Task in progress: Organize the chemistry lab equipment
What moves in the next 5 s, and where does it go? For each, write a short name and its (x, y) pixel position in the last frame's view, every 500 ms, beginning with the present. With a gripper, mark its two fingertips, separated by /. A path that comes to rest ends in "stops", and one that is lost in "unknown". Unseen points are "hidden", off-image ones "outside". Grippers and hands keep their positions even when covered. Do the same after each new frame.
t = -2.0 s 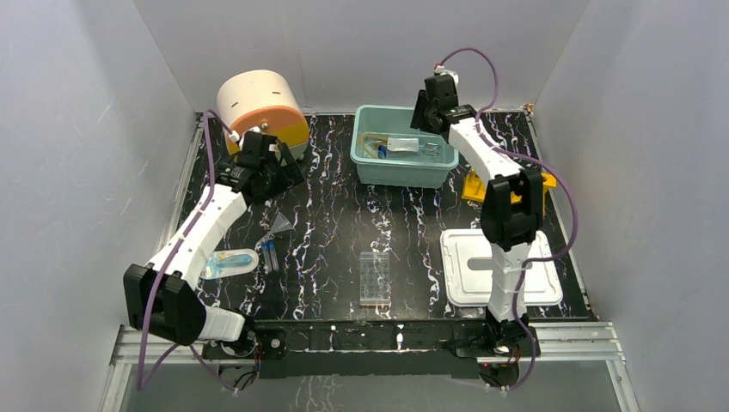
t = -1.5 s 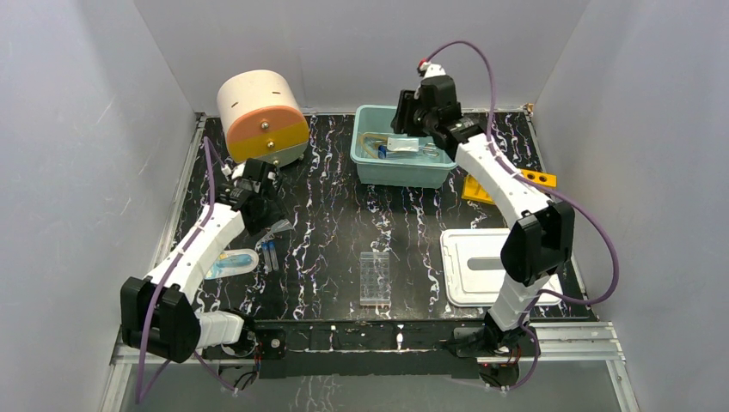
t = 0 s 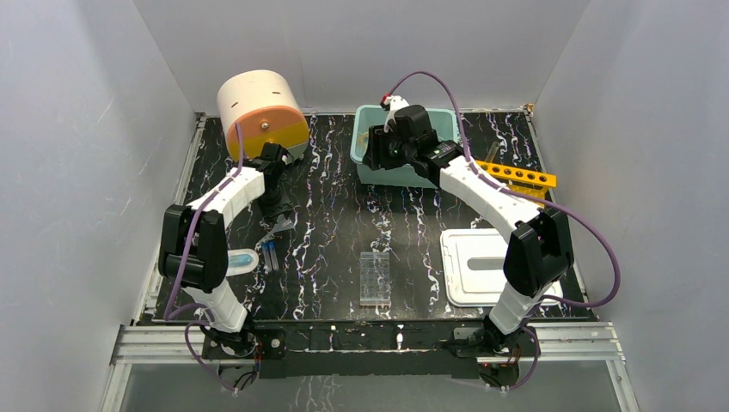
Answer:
clear plastic funnel: (281, 224) (289, 222) (296, 214) (306, 196) (321, 173) (328, 163) (334, 154) (348, 146) (363, 147) (379, 148) (387, 149)
robot's left gripper: (275, 221)/(283, 218) (280, 219)/(285, 218) (288, 212)/(289, 212) (293, 196)/(295, 195) (317, 173)/(318, 172) (327, 162)/(327, 161) (325, 158)/(326, 155) (310, 169)/(326, 147) (282, 178)/(307, 164) (281, 179)/(307, 166) (277, 181)/(303, 168)
robot's right gripper: (364, 160)/(378, 157) (364, 160)/(378, 157) (366, 161)/(380, 158) (359, 168)/(374, 163) (344, 186)/(355, 174) (341, 176)/(349, 165) (341, 170)/(341, 170) (368, 147)/(368, 147) (401, 147)/(401, 147) (416, 152)/(416, 152) (419, 157)/(419, 157)

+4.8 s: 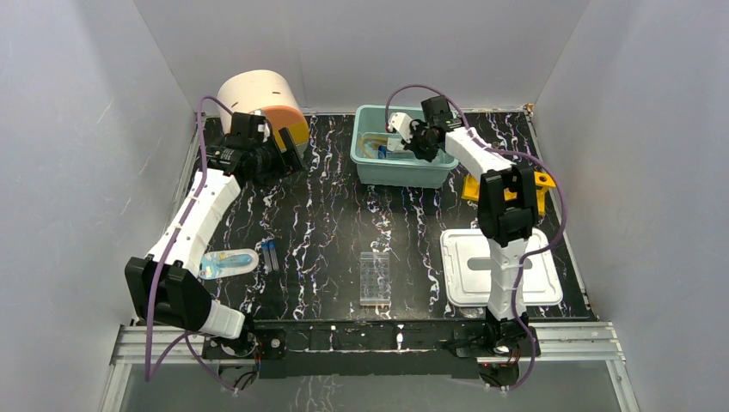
robot's left gripper: (279, 180)/(305, 167) (275, 188)/(302, 174) (271, 203)/(297, 188) (265, 240)/(283, 229) (263, 249)/(286, 235) (266, 252)/(283, 243) (269, 252)/(284, 243) (270, 255)/(282, 249) (270, 259)/(281, 254) (273, 258)/(276, 257) (281, 244)/(284, 243)
robot's right gripper: (418, 155)/(418, 155) (418, 155)/(419, 153) (419, 157)/(422, 150) (406, 116)/(419, 104) (360, 161)/(373, 149) (357, 198)/(371, 188) (373, 201)/(390, 194) (375, 204)/(392, 198) (370, 213)/(388, 205) (374, 237)/(394, 227) (382, 303)/(403, 290)

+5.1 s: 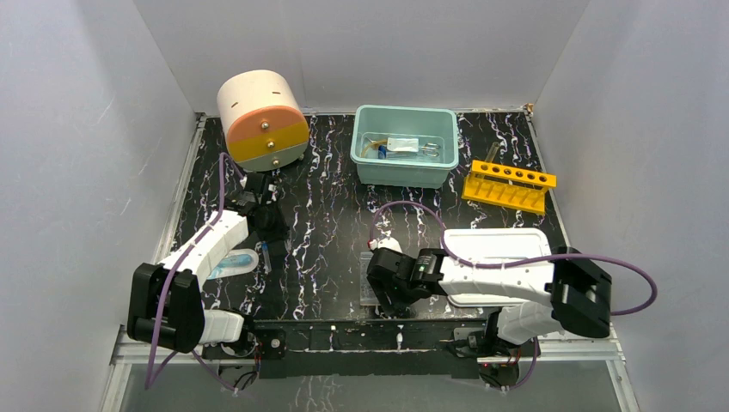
blue-capped test tube: hidden hidden (301, 205) (323, 198) (329, 196) (330, 195) (331, 195) hidden hidden hidden hidden
clear test tube rack: (375, 279) (372, 266) (369, 253) stops
robot's left gripper: (284, 237)/(287, 236) (287, 224)/(289, 223) (300, 207)/(303, 207) (327, 201)/(329, 202) (330, 203)/(332, 203) (328, 207)/(330, 208) (328, 207)/(330, 208) (318, 203)/(336, 209) (301, 212)/(325, 211) (276, 236)/(301, 225) (267, 250)/(289, 238)
robot's right gripper: (386, 308)/(407, 297) (375, 285)/(392, 276) (362, 268)/(379, 257) (331, 179)/(349, 178) (327, 189)/(340, 190) (326, 189)/(334, 191) (326, 191)/(331, 192) (330, 190)/(333, 190) (371, 192)/(374, 192) (358, 204)/(360, 202) (356, 216)/(358, 214)

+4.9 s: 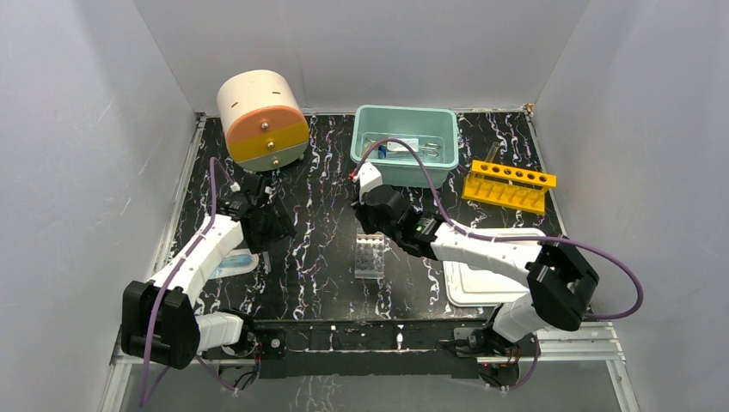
robot's left gripper: (269, 247)/(291, 235) (266, 250)/(288, 238) (265, 250)/(287, 238) (265, 250)/(287, 238) (264, 251)/(286, 239) (261, 254)/(282, 241) (256, 259)/(279, 246) (259, 261)/(276, 252) (264, 264)/(273, 259) (268, 263)/(271, 261) (308, 236)/(311, 235)
robot's right gripper: (358, 213)/(360, 211) (355, 218)/(357, 217) (355, 217)/(357, 216) (357, 220)/(359, 218) (355, 222)/(358, 221) (349, 214)/(351, 213) (346, 221)/(353, 215) (343, 216)/(360, 204) (348, 200)/(366, 189) (353, 199)/(372, 189) (356, 194)/(373, 189)

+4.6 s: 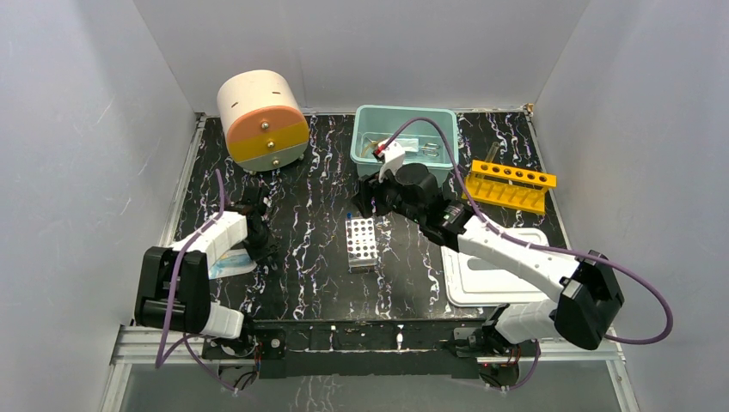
blue-capped test tube: (267, 257) hidden hidden hidden hidden (359, 201) hidden hidden hidden hidden hidden
robot's left gripper: (271, 262)/(274, 260) (318, 225)/(321, 224) (339, 212)/(342, 212) (340, 213)/(343, 214) (341, 212)/(344, 213) (328, 207)/(349, 211) (307, 224)/(331, 218) (292, 252)/(315, 240) stops
robot's right gripper: (352, 198)/(371, 188) (354, 192)/(371, 188) (338, 183)/(353, 182) (337, 190)/(350, 192) (338, 192)/(342, 193) (346, 191)/(348, 191) (372, 194)/(373, 193) (359, 201)/(360, 200) (353, 210)/(355, 208) stops

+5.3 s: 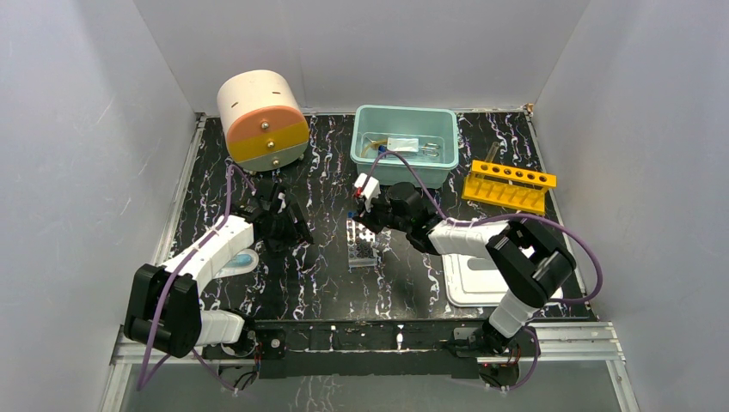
robot's left gripper: (291, 253)/(313, 242) (290, 250)/(312, 239) (289, 249)/(311, 239) (289, 249)/(311, 238) (289, 249)/(311, 238) (289, 249)/(311, 238) (289, 235)/(311, 224) (290, 224)/(314, 212) (288, 218)/(316, 204) (292, 208)/(319, 193) (327, 201)/(353, 192)
robot's right gripper: (353, 215)/(355, 213) (352, 217)/(354, 214) (352, 222)/(355, 215) (354, 220)/(360, 211) (355, 217)/(363, 208) (357, 217)/(365, 208) (378, 198)/(395, 190) (439, 233)/(459, 234) (439, 234)/(453, 235) (442, 238)/(448, 238) (436, 215)/(442, 216)

